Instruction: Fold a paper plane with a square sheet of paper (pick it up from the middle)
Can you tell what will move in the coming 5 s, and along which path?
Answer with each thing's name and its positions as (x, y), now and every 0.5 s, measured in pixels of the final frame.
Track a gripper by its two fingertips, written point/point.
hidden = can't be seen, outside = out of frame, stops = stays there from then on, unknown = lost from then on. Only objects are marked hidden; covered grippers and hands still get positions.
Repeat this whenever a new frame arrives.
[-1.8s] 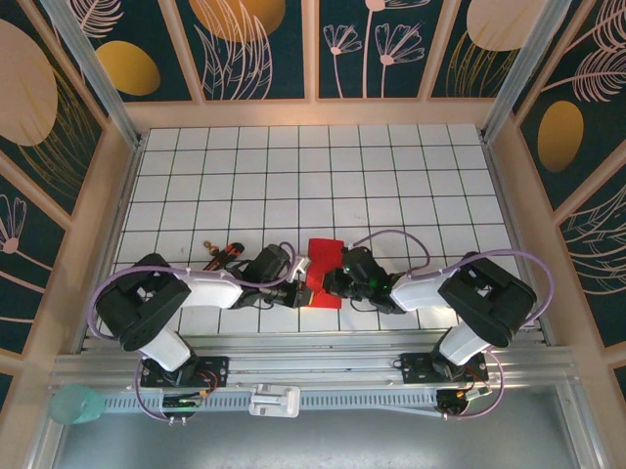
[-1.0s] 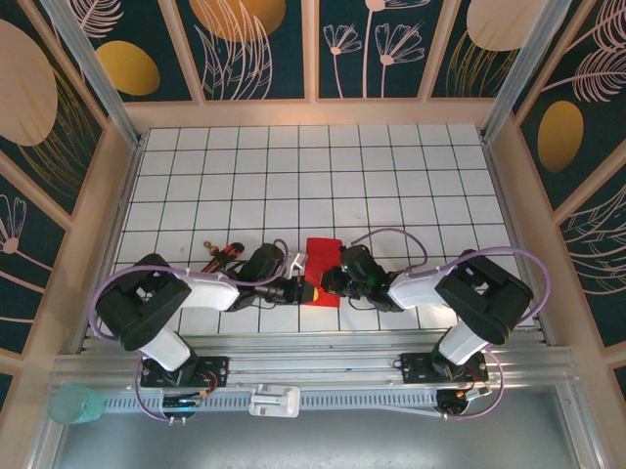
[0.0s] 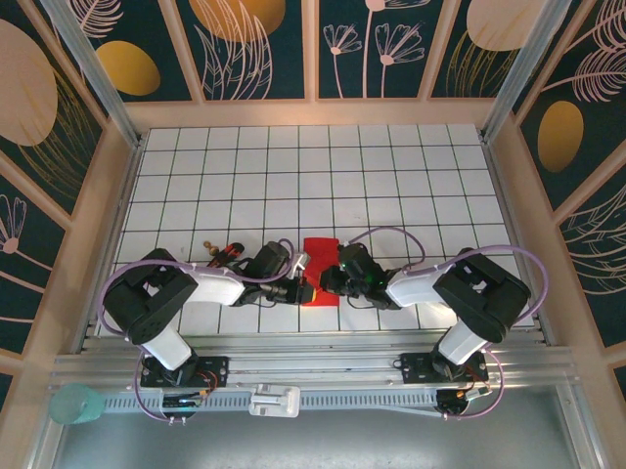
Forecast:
robot's left gripper: (313, 297)/(314, 297) (309, 300)/(309, 300) (300, 309)/(300, 309) (308, 299)/(308, 299) (307, 301)/(307, 301) (307, 301)/(307, 301) (306, 301)/(307, 301) (306, 302)/(306, 302) (312, 286)/(312, 286) stops
robot's right gripper: (323, 281)/(323, 281) (322, 280)/(322, 280) (321, 280)/(321, 280) (321, 280)/(321, 280) (320, 280)/(321, 281) (314, 288)/(315, 288) (314, 290)/(314, 290) (320, 282)/(320, 282) (321, 282)/(321, 282) (321, 282)/(322, 282) (328, 277)/(328, 277)

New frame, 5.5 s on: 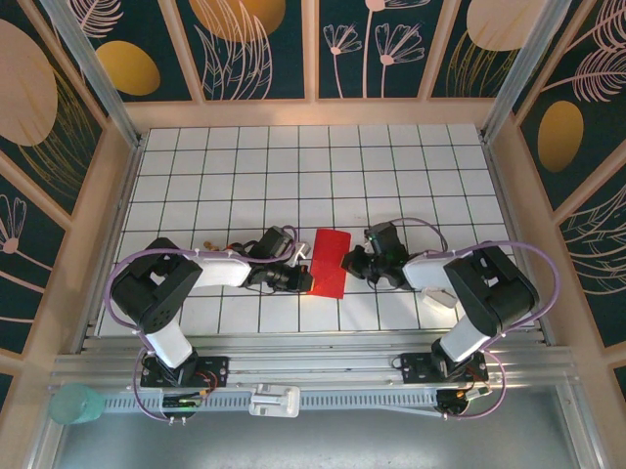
red paper sheet: (330, 263) (324, 268) (324, 270) (324, 270) (324, 270) (324, 269) (324, 268) (325, 265) (326, 263) (360, 238) (348, 269)
robot's left gripper: (310, 289)/(310, 289) (307, 292)/(308, 292) (301, 267)/(308, 264) (304, 266)/(311, 265) (313, 275)/(313, 275) (313, 276)/(313, 275) (313, 275)/(313, 275) (312, 276)/(313, 275) (310, 272)/(320, 270) (285, 226)/(295, 221) (275, 233)/(286, 228)
robot's right gripper: (344, 265)/(344, 265) (364, 251)/(364, 251) (336, 272)/(336, 272) (337, 288)/(341, 289) (335, 298)/(346, 303) (332, 295)/(343, 301) (325, 291)/(335, 296) (331, 288)/(336, 291) (339, 287)/(339, 287) (360, 257)/(360, 257) (333, 292)/(333, 292)

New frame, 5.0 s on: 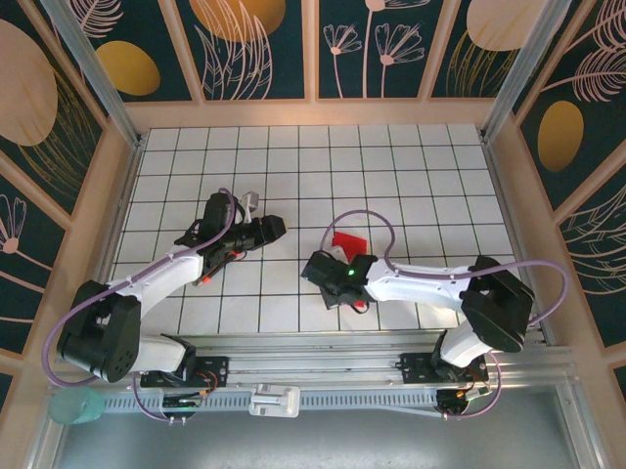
red paper sheet: (349, 269) (326, 275) stops
robot's left gripper: (275, 232)/(286, 227) (287, 245)/(294, 241) (314, 251)/(318, 248) (318, 259)/(323, 257) (315, 263)/(320, 262) stops
robot's right gripper: (340, 289)/(340, 289) (315, 298)/(315, 298) (316, 302)/(316, 302) (314, 301)/(316, 301) (311, 302)/(315, 301) (312, 301)/(317, 299) (312, 299)/(318, 297) (318, 296)/(319, 295) (328, 286)/(328, 286) (331, 285)/(332, 285) (329, 282)/(332, 282)

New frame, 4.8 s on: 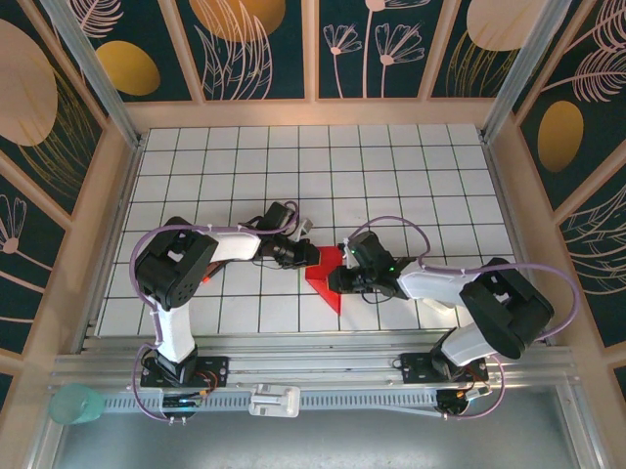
robot's left gripper: (315, 264)/(319, 263) (315, 264)/(319, 263) (315, 264)/(319, 263) (315, 264)/(319, 263) (315, 264)/(319, 263) (315, 264)/(319, 263) (315, 264)/(319, 263) (315, 264)/(320, 263) (316, 257)/(324, 256) (313, 269)/(313, 269) (335, 297)/(335, 297)

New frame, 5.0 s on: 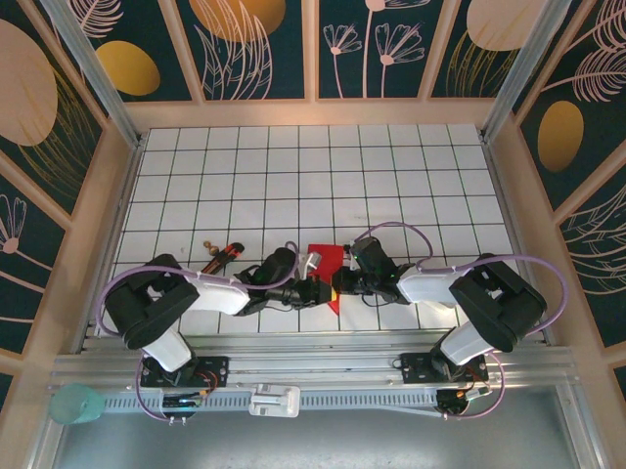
robot's left gripper: (334, 297)/(335, 296) (336, 302)/(337, 302) (336, 304)/(336, 304) (337, 306)/(337, 306) (339, 309)/(339, 309) (338, 315)/(338, 316) (318, 278)/(318, 278) (318, 281)/(319, 281) stops
robot's right gripper: (333, 283)/(333, 283) (333, 283)/(333, 283) (332, 283)/(332, 283) (331, 283)/(331, 283) (331, 282)/(331, 282) (330, 282)/(330, 282) (328, 282)/(328, 282) (328, 281)/(328, 281) (327, 281)/(327, 281) (326, 281)/(330, 281) (319, 296)/(321, 296)

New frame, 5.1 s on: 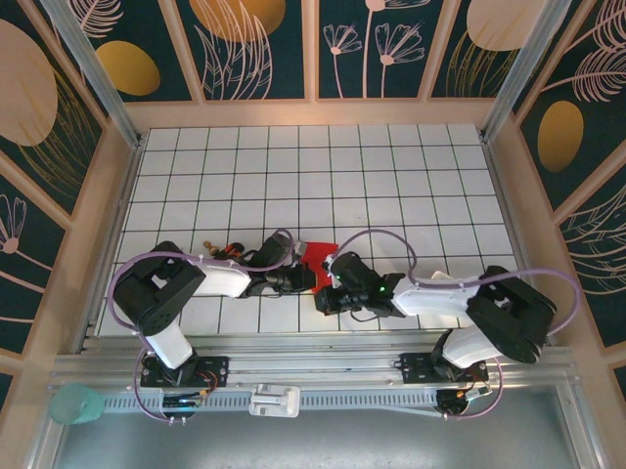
robot's left gripper: (315, 283)/(316, 283) (315, 283)/(316, 283) (315, 283)/(316, 283) (315, 283)/(316, 283) (315, 283)/(316, 283) (315, 283)/(316, 283) (315, 283)/(316, 283) (315, 283)/(316, 283) (314, 276)/(314, 275) (318, 297)/(318, 296) (319, 293)/(319, 292)
robot's right gripper: (317, 302)/(318, 302) (315, 301)/(315, 301) (318, 302)/(318, 302) (323, 308)/(323, 308) (327, 310)/(327, 310) (322, 303)/(322, 303) (331, 311)/(331, 311) (324, 305)/(324, 305) stops

